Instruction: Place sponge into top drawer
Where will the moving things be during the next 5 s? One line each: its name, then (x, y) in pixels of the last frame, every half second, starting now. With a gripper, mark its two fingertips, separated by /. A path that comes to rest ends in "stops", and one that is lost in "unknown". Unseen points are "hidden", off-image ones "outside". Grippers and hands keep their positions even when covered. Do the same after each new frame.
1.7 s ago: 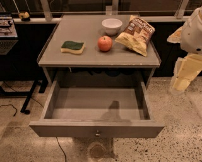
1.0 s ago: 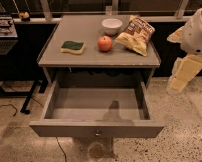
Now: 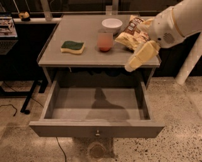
robot gripper: (128, 69)/(138, 27) (122, 62)/(131, 23) (115, 60)/(125, 23) (108, 59)/(118, 25) (101, 59)/(111, 28) (97, 59)/(107, 28) (93, 58)/(102, 29) (90, 58)/(99, 30) (88, 56)/(96, 28) (84, 53)/(92, 25) (81, 52)/(88, 24)

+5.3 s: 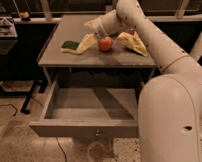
red apple: (105, 44) (105, 44) (105, 44) (105, 44) (105, 44) (105, 44) (106, 44) (108, 43) stops
robot gripper: (79, 51)/(85, 24) (79, 54)/(85, 29) (79, 55)/(86, 31) (78, 55)/(86, 32) (77, 54)/(85, 33) (75, 54)/(83, 33) (74, 54)/(83, 33) (74, 57)/(83, 37) (74, 58)/(83, 39) (74, 58)/(83, 40) (74, 55)/(81, 41)

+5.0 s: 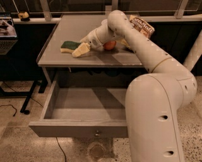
green and yellow sponge: (73, 47) (71, 46) (70, 46) (70, 46) (73, 45) (74, 51) (74, 57) (77, 62) (82, 68) (87, 74) (91, 80)
robot gripper: (74, 55)/(81, 41) (73, 52)/(78, 41) (73, 51)/(77, 41) (74, 52)/(78, 41) (78, 52)/(81, 40) (79, 60)/(83, 47) (79, 65)/(82, 52) (81, 72)/(85, 58) (86, 79)/(90, 65) (90, 85)/(95, 71) (94, 91)/(99, 77)

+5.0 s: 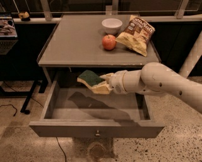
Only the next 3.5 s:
green and yellow sponge: (91, 80) (92, 81) (92, 82) (94, 87) (97, 91) (98, 95) stops
robot gripper: (94, 91)/(99, 77) (95, 91)/(100, 78) (94, 92)/(99, 79) (96, 96)/(101, 85) (98, 101)/(103, 90) (99, 103)/(104, 94) stops

